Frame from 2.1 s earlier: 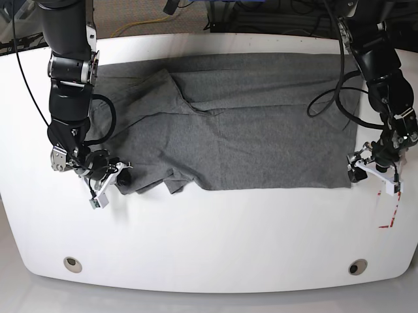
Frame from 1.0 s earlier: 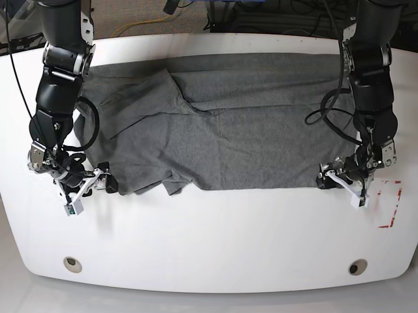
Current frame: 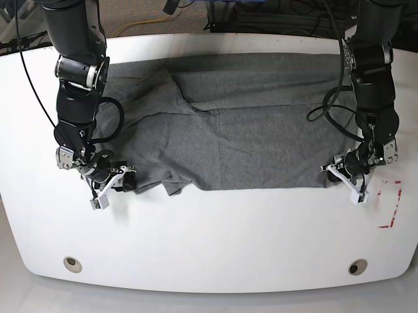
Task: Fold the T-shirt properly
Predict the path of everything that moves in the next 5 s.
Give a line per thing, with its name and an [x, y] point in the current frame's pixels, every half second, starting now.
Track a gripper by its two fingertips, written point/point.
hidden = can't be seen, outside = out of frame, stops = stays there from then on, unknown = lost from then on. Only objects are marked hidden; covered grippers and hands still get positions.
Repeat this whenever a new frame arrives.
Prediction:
grey T-shirt: [223, 122] [225, 125] [222, 138] [221, 126] [216, 115] [210, 108] stops
robot's left gripper: [334, 183]/[333, 183] [338, 190]/[337, 190] [337, 197]/[337, 197] [345, 171]/[344, 171] [346, 138]/[345, 138] [346, 113]/[338, 110] [355, 126]/[328, 113] [346, 113]/[322, 104] [356, 120]/[331, 112] [353, 136]/[329, 125] [365, 116]/[340, 110]
robot's right gripper: [133, 187]/[123, 187] [118, 200]/[117, 200] [106, 202]/[105, 202] [98, 174]/[97, 175] [88, 137]/[86, 138] [87, 122]/[72, 126] [95, 132]/[72, 136] [104, 133]/[89, 135] [100, 101]/[84, 104] [105, 129]/[89, 132] [116, 127]/[103, 129]

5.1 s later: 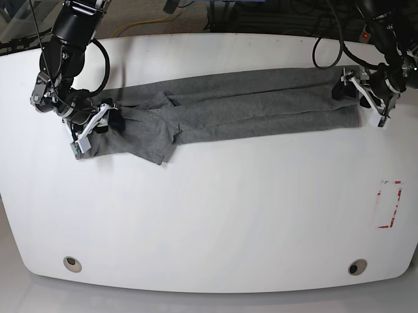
grey T-shirt: [213, 111] [213, 112] [213, 114] [204, 117] [186, 117] [182, 117] stops
robot's left gripper: [361, 110]/[337, 104] [352, 104]/[330, 101] [344, 104]/[341, 104] [311, 125]/[308, 123] [261, 139]/[259, 137] [236, 141]/[225, 129] [223, 154]/[205, 131] [309, 142]/[288, 127] [343, 136]/[320, 124] [344, 132]/[322, 121] [344, 131]/[321, 120]
robot's right gripper: [119, 128]/[105, 129] [120, 127]/[106, 129] [120, 128]/[106, 129] [120, 127]/[107, 129] [120, 127]/[106, 129] [120, 128]/[106, 129] [120, 128]/[106, 130] [135, 137]/[121, 143] [198, 129]/[187, 138] [222, 112]/[211, 122] [221, 116]/[220, 117]

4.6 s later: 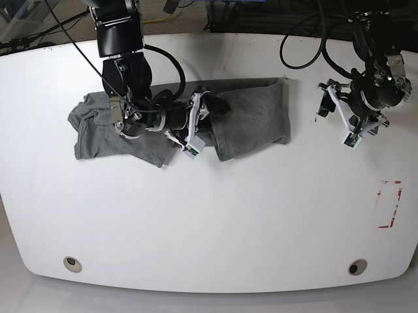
grey T-shirt: [182, 119] [182, 118] [181, 117] [180, 116] [180, 116] [181, 120] [184, 122] [183, 124] [187, 130] [202, 132] [215, 130]
robot's left gripper: [344, 132]/[321, 120] [343, 132]/[321, 120] [326, 138]/[304, 124] [286, 139]/[267, 120] [273, 125]/[262, 112] [279, 122]/[268, 111] [289, 133]/[278, 122] [291, 132]/[280, 121] [281, 131]/[270, 121] [266, 129]/[255, 121] [266, 127]/[255, 118]
robot's right gripper: [224, 111]/[213, 121] [221, 116]/[221, 116] [216, 97]/[216, 97] [170, 116]/[153, 125] [100, 148]/[81, 149] [76, 149]/[59, 144] [107, 138]/[91, 133] [104, 134]/[103, 134] [99, 153]/[98, 153] [161, 154]/[160, 155] [214, 147]/[213, 149]

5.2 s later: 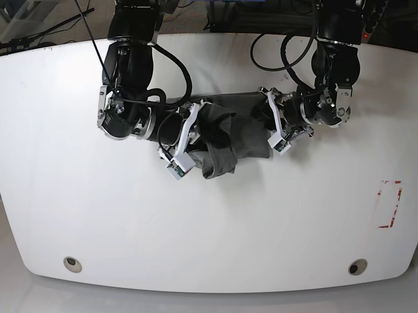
grey T-shirt: [219, 130] [217, 128] [232, 124] [233, 124] [234, 125] [235, 122] [241, 129] [244, 130] [244, 129] [244, 129] [240, 133]
robot's left gripper: [266, 127]/[255, 118] [265, 127]/[254, 118] [282, 135]/[271, 128] [329, 143]/[315, 135] [355, 110]/[342, 102] [355, 107]/[342, 99] [349, 105]/[336, 98] [335, 103]/[322, 94] [312, 105]/[300, 95] [278, 131]/[267, 118] [269, 128]/[259, 116]
robot's right gripper: [224, 146]/[222, 147] [247, 135]/[233, 146] [226, 136]/[206, 156] [234, 140]/[216, 162] [272, 150]/[256, 166] [277, 148]/[276, 149] [282, 165]/[282, 166] [281, 172]/[279, 174] [257, 167]/[241, 184] [218, 134]/[211, 141] [213, 134]/[206, 140]

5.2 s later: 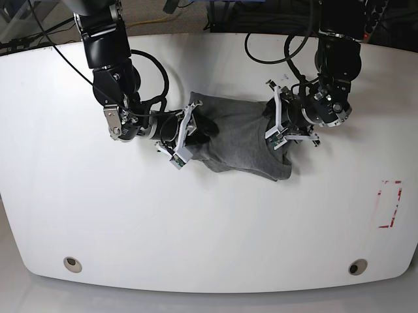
grey T-shirt: [239, 134] [242, 142] [242, 142] [242, 142] [257, 137] [272, 135] stops
robot's left gripper: [275, 134]/[264, 122] [346, 165]/[333, 156] [298, 135]/[287, 123] [263, 117]/[253, 104] [296, 142]/[285, 131] [329, 154]/[317, 143] [308, 128]/[296, 117] [302, 115]/[290, 104] [302, 114]/[290, 104] [298, 116]/[286, 105] [299, 118]/[287, 108]
robot's right gripper: [212, 134]/[205, 140] [213, 134]/[205, 140] [199, 161]/[190, 167] [190, 168]/[182, 174] [197, 140]/[189, 148] [240, 111]/[233, 121] [196, 169]/[178, 185] [231, 194]/[215, 200] [253, 189]/[236, 196] [265, 184]/[249, 189] [257, 194]/[242, 197]

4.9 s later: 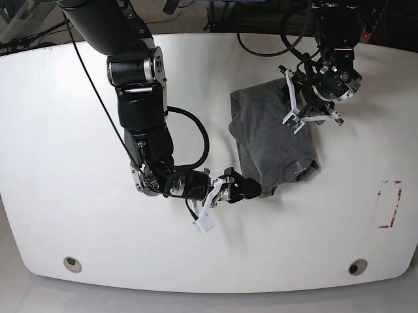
grey T-shirt: [274, 136] [274, 136] [274, 136] [274, 137] [268, 145] [258, 148] [248, 153] [247, 153] [245, 152] [240, 149] [240, 150]
robot's left gripper: [299, 119]/[286, 108] [299, 118]/[287, 108] [299, 118]/[287, 108] [299, 118]/[287, 108] [299, 119]/[287, 108] [299, 118]/[287, 108] [294, 130]/[282, 118] [285, 148]/[273, 136] [254, 134]/[243, 121] [241, 125]/[232, 112] [249, 135]/[239, 121]
robot's right gripper: [256, 195]/[242, 198] [264, 183]/[249, 187] [266, 179]/[249, 184] [266, 180]/[265, 181] [258, 197]/[257, 197] [233, 195]/[233, 196] [206, 190]/[204, 191] [209, 187]/[194, 195] [227, 184]/[212, 192] [221, 177]/[208, 182] [219, 194]/[204, 201]

